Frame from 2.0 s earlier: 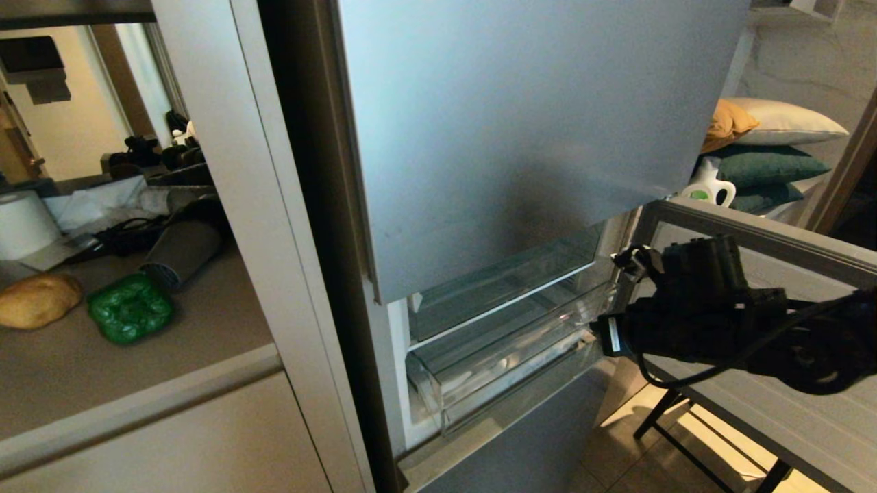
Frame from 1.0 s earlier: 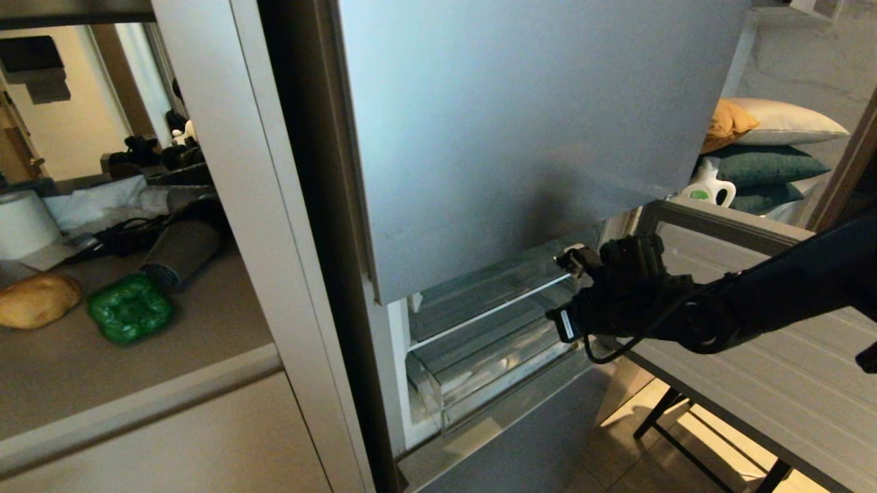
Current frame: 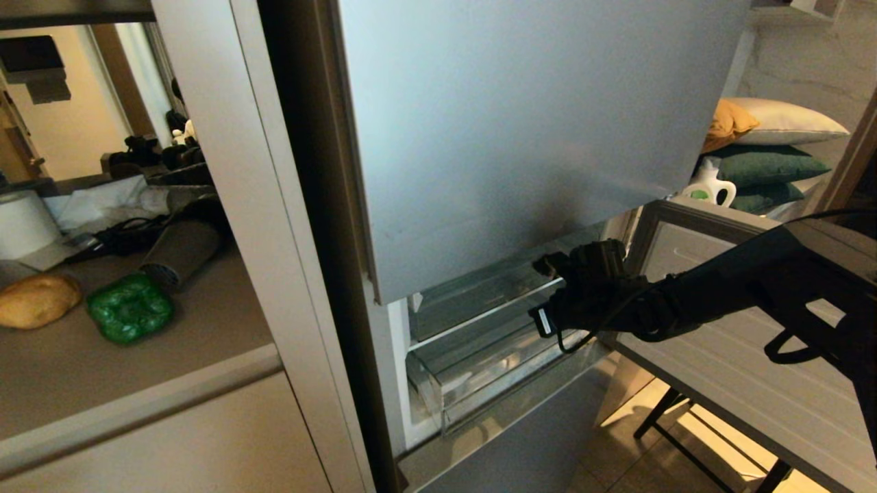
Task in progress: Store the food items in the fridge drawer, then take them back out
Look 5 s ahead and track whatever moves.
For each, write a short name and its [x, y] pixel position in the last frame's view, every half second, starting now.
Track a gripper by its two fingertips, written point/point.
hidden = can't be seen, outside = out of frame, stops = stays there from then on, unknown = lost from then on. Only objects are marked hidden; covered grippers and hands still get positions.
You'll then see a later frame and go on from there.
clear plastic fridge drawer: [499, 341] [506, 348] [514, 354] [522, 361] [536, 374] [550, 388] [556, 393] stops
robot's right gripper: [531, 308]/[532, 308] [539, 320]/[540, 320] [556, 335]/[557, 334] [559, 334]/[560, 333] [570, 352]/[571, 351] [594, 376]/[595, 376] [606, 376]/[606, 375] [601, 374]/[602, 373] [614, 391]/[615, 390] [625, 394]/[626, 394] [596, 350]/[597, 349]

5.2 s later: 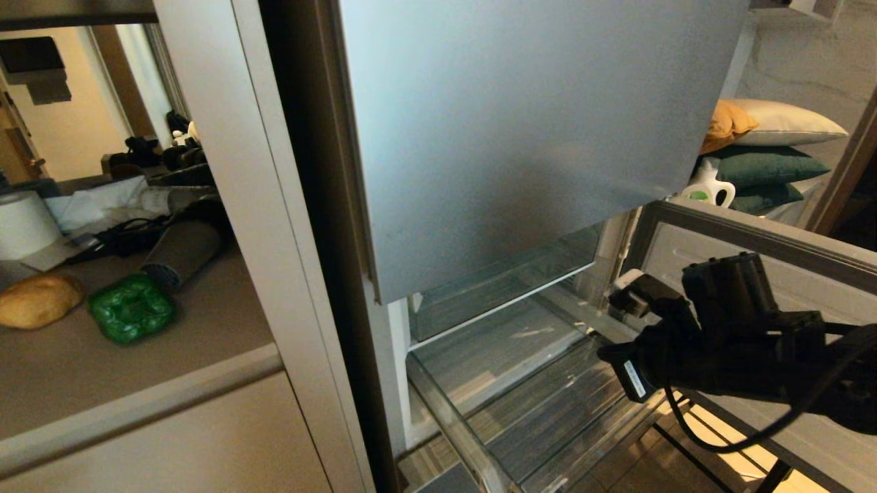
clear plastic fridge drawer: [556, 393] [556, 393] [556, 393] [556, 393] [556, 393] [552, 383] [545, 371] [574, 375] [661, 400] [799, 450] [824, 459]
green bell pepper: [132, 310] [132, 310] [134, 310] [135, 310] [135, 310] [150, 298] [168, 283] [210, 272] [309, 254] [443, 240] [465, 239]
robot's right gripper: [600, 348]/[601, 347] [723, 354]/[724, 353] outside outside outside stops

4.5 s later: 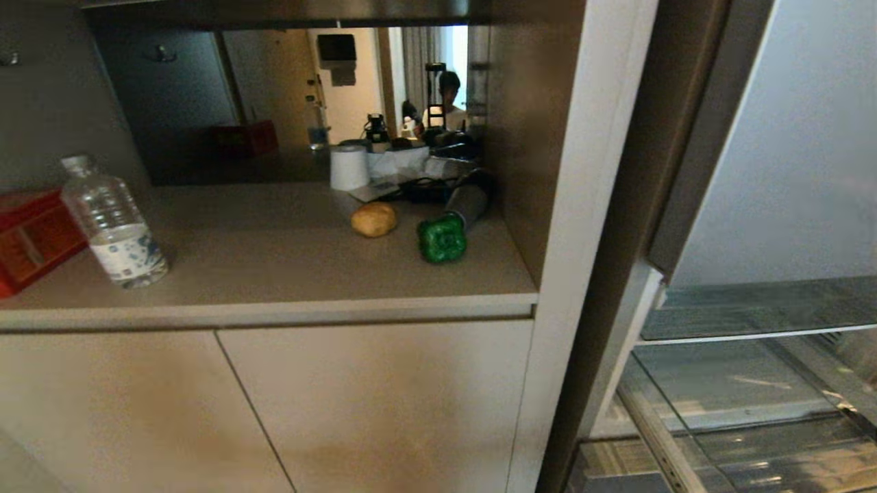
clear plastic fridge drawer: [798, 449] [822, 458] [847, 467] stops
green bell pepper: [441, 240] [464, 239] [486, 238] stops
robot's right gripper: outside outside outside outside [708, 370]/[707, 368] [532, 302]/[534, 299] [481, 244]/[522, 228] [457, 231]/[516, 213] [448, 217]/[513, 202] [447, 213]/[510, 200] [448, 226]/[510, 213]

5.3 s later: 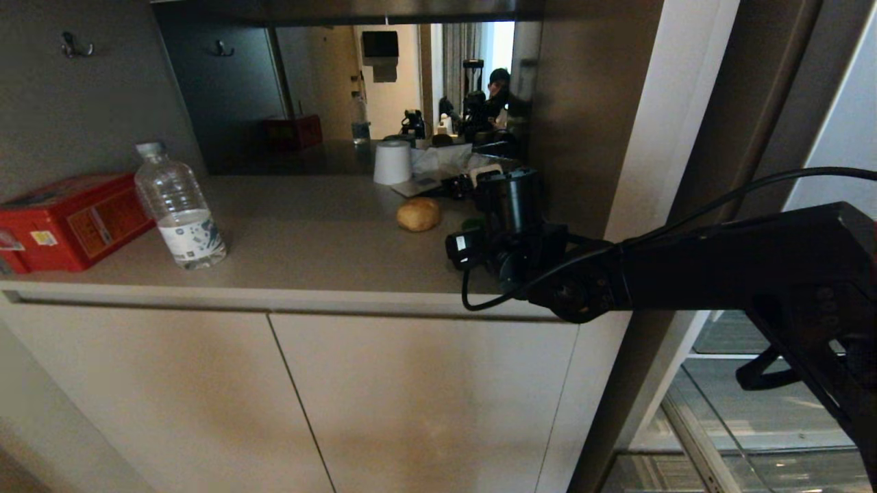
green bell pepper: [486, 238] [486, 238] [489, 236] [502, 251] [639, 396] [769, 459] [849, 439] [874, 423] hidden hidden hidden
robot's right gripper: [452, 231]/[512, 219] [465, 230]/[509, 222] [466, 230]/[506, 222] [467, 248]/[516, 232] [602, 405]/[648, 362] [729, 465]/[780, 433] [823, 431]/outside [875, 410]/outside [864, 411]/outside [866, 425]/outside [859, 429]/outside

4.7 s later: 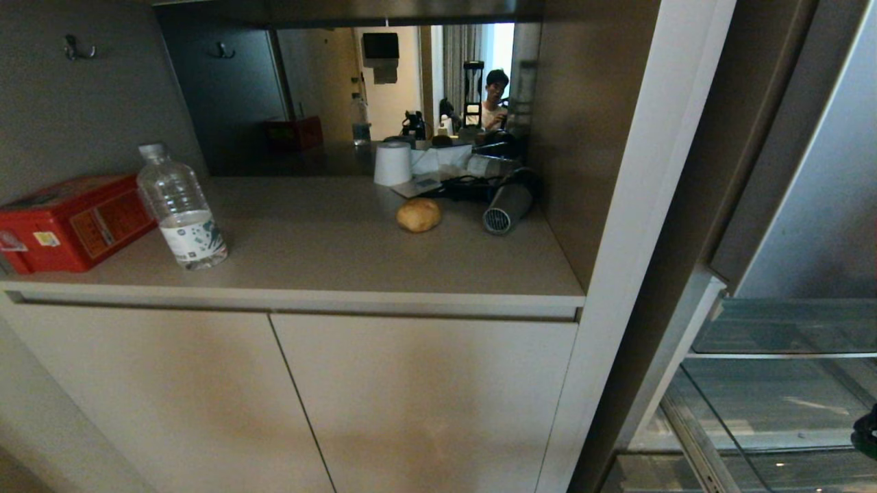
robot's right gripper: [866, 426]/outside [855, 426]/outside [876, 421]/outside outside outside [833, 453]/[835, 453] [718, 393]/[719, 392] [527, 276]/[529, 275] [451, 215]/[452, 215] [474, 238]/[476, 238] [649, 315]/[651, 314]

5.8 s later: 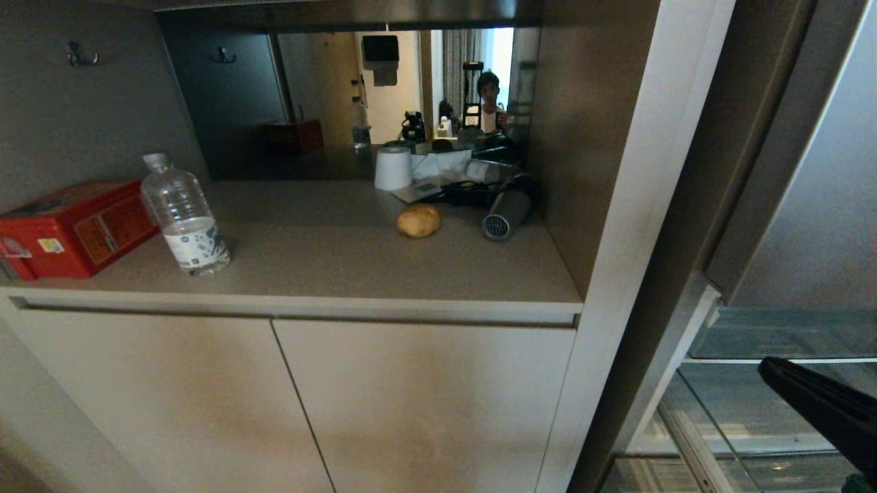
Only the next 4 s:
clear plastic fridge drawer: [843, 470] [832, 475] [827, 478] [826, 478] [826, 478] [831, 478] [852, 479] [867, 482] [873, 484]
robot's right gripper: [768, 361]/[770, 360] [774, 364]/[775, 362] [767, 377]/[768, 376] [790, 383]/[791, 381] [798, 414]/[799, 412] [790, 438]/[792, 436] [790, 447]/[791, 445] [787, 446]/[788, 445] [704, 385]/[705, 384]

